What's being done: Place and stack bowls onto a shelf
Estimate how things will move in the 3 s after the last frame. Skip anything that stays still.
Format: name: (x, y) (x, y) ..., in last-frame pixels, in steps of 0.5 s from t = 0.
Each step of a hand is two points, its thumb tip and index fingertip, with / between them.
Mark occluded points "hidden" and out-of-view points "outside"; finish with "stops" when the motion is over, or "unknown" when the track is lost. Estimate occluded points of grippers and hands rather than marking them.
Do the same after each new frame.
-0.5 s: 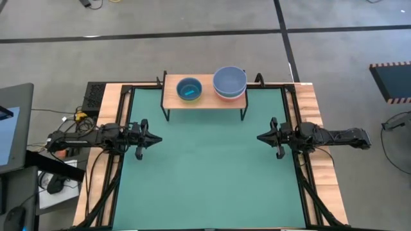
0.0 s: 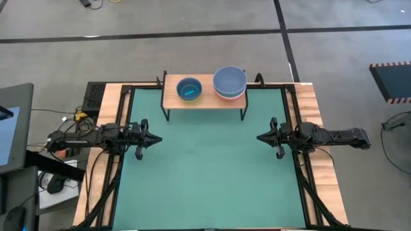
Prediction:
human hand: outside outside (5, 207)/(6, 212) (9, 215)/(21, 220) (9, 213)/(23, 218) stops

